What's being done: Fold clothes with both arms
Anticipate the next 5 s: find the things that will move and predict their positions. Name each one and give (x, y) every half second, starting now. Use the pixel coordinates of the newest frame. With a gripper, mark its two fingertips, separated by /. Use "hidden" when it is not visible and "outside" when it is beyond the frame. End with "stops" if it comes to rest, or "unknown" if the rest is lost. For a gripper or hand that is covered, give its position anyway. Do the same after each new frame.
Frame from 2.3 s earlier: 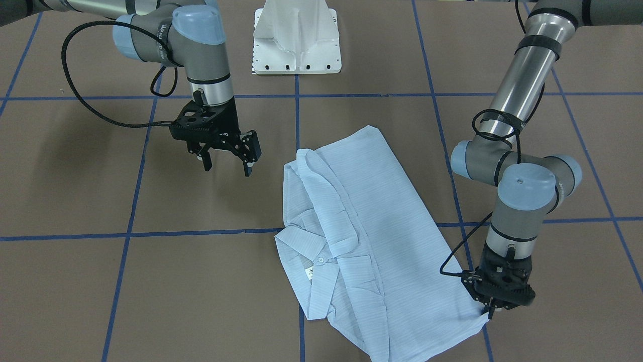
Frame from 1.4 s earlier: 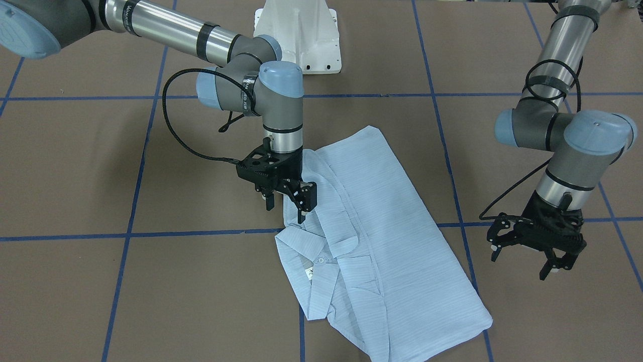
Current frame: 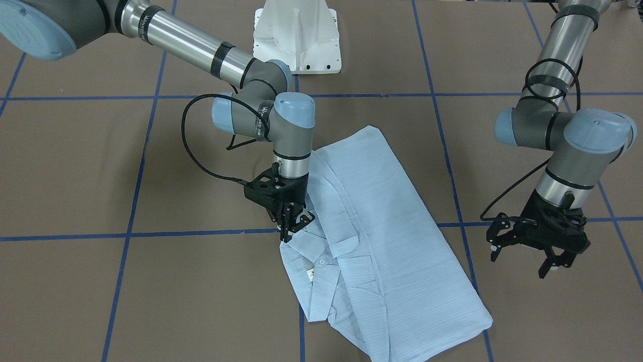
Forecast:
light blue shirt: (374, 253) (344, 244) (316, 236) (313, 236) stops
robot's left gripper: (538, 275)/(494, 260) (538, 275)/(493, 259) (535, 270)/(491, 255) (536, 263)/(493, 248) stops
robot's right gripper: (289, 242)/(283, 239) (274, 222)/(273, 222) (228, 201)/(227, 200) (227, 200)/(213, 194) (273, 173)/(236, 169) (291, 154)/(257, 155) (293, 146)/(268, 150) (287, 148)/(277, 150) (281, 150)/(281, 150) (286, 150)/(281, 150) (293, 148)/(276, 150)

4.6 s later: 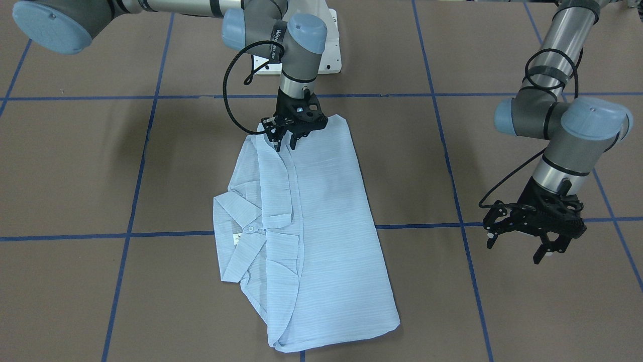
robot's right gripper: (289, 149)/(279, 150) (291, 148)/(276, 150) (283, 151)/(280, 152) (263, 161)/(263, 161) (248, 156)/(248, 156) (294, 147)/(272, 148) (298, 147)/(274, 151) (286, 154)/(277, 156) (277, 158)/(277, 158) (234, 155)/(234, 155) (225, 148)/(217, 147)

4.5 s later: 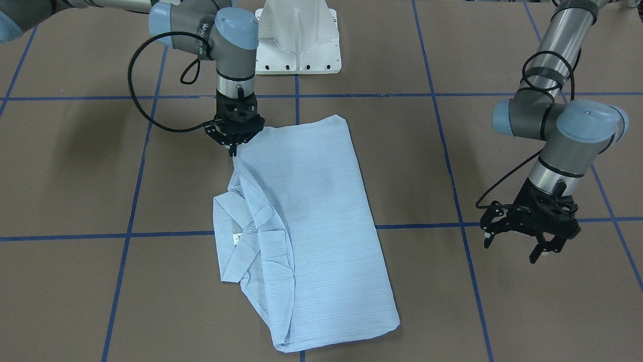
robot's left gripper: (529, 260)/(487, 246) (529, 260)/(487, 246) (514, 252)/(472, 237) (436, 206)/(400, 193) (380, 159)/(347, 152) (358, 140)/(332, 137) (351, 135)/(330, 133) (349, 131)/(328, 129) (341, 127)/(330, 126) (337, 127)/(336, 127) (336, 128)/(336, 128)
robot's right gripper: (233, 155)/(233, 155) (225, 148)/(216, 147) (242, 141)/(207, 139) (240, 138)/(204, 140) (235, 140)/(200, 141) (235, 140)/(200, 141) (235, 140)/(200, 141) (235, 141)/(200, 142) (235, 142)/(200, 142) (242, 137)/(210, 135) (251, 130)/(228, 121)

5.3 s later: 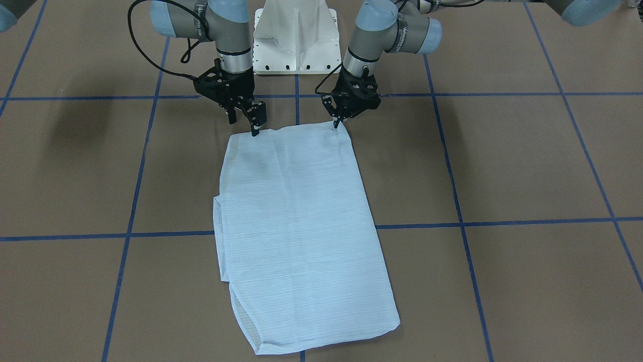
light blue shirt: (303, 237) (303, 237) (303, 237) (303, 237) (303, 237) (303, 235) (302, 208) (300, 181) (300, 171) (303, 192) (304, 200)
robot's left gripper: (336, 127)/(336, 127) (334, 123)/(334, 123) (334, 122)/(333, 122) (334, 122)/(333, 122) (335, 122)/(335, 122) (335, 121)/(334, 120) (336, 85)/(335, 85) (345, 52)/(345, 52) (355, 99)/(355, 99) (356, 161)/(355, 161) (358, 200)/(358, 200)
robot's right gripper: (255, 136)/(234, 125) (260, 142)/(240, 130) (261, 146)/(242, 134) (263, 150)/(245, 138) (257, 150)/(253, 147) (262, 148)/(261, 148) (258, 117)/(257, 116) (254, 76)/(253, 76) (267, 107)/(266, 106) (278, 164)/(278, 163) (285, 195)/(284, 194)

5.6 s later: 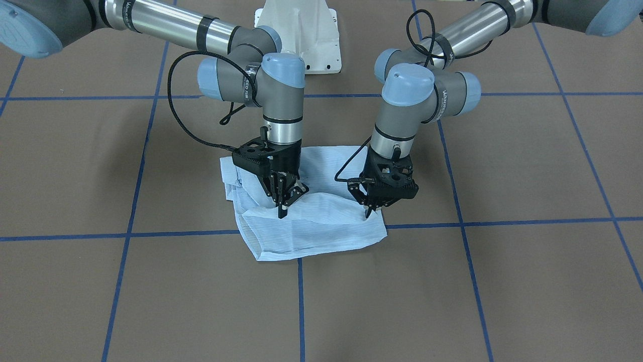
robot's left gripper: (369, 216)/(369, 216) (373, 219)/(372, 219) (379, 220)/(370, 219) (393, 219)/(356, 212) (395, 218)/(358, 212) (398, 213)/(363, 208) (412, 207)/(377, 200) (422, 200)/(386, 191) (490, 188)/(451, 174) (604, 172)/(561, 156) outside
robot's right gripper: (282, 217)/(281, 217) (277, 223)/(276, 222) (281, 227)/(273, 224) (293, 224)/(262, 214) (270, 207)/(234, 200) (262, 204)/(226, 198) (260, 205)/(223, 198) (249, 208)/(212, 202) (163, 218)/(120, 218) (10, 203)/outside outside

